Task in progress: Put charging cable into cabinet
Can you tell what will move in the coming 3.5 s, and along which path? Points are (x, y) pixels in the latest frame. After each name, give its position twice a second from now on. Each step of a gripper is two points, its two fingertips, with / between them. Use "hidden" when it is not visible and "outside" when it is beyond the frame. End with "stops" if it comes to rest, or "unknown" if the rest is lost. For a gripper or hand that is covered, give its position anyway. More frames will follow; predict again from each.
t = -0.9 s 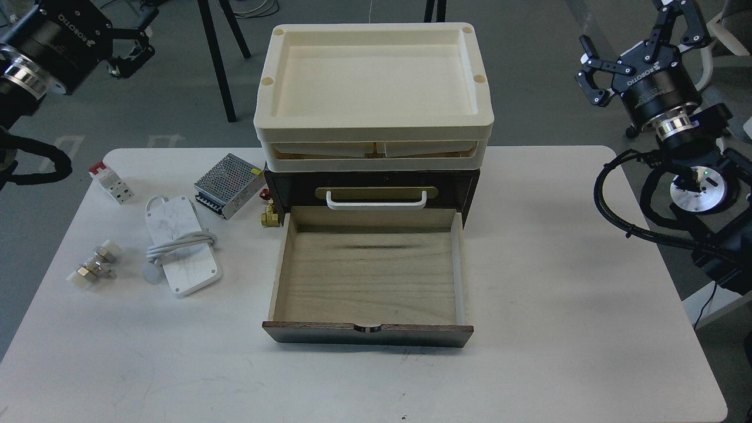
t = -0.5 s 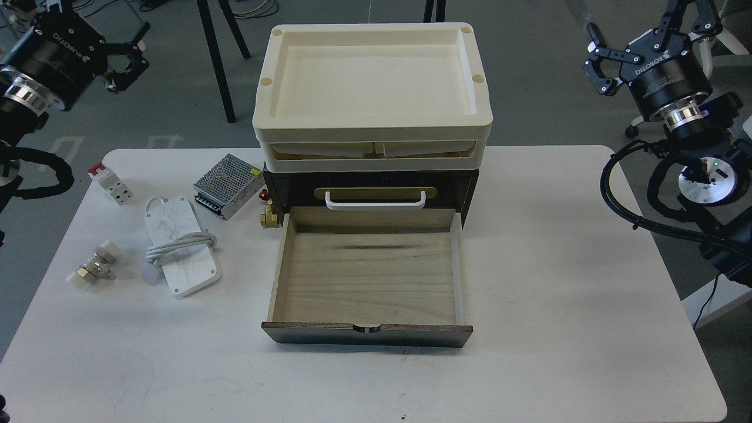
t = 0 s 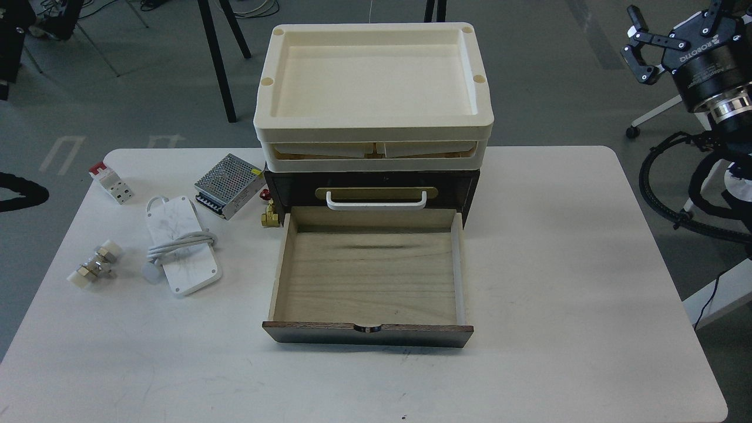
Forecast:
white power strip with coiled cable: (182, 247) (182, 247) (182, 247) (183, 246) (180, 242) (216, 246) (292, 260) (341, 268)
robot's left gripper: outside (223, 189)/(193, 175) (207, 238)/(177, 215) (189, 247)/(174, 236) (190, 228)/(190, 228) (230, 221)/(230, 221) (310, 220)/(310, 220) (345, 245)/(325, 239)
robot's right gripper: outside/(639, 5) (715, 2)/(647, 45) (720, 14)/(653, 56) (725, 28)/(658, 68) (732, 31)/(665, 70) (741, 36)/(674, 75) outside/(687, 74) outside/(687, 77)

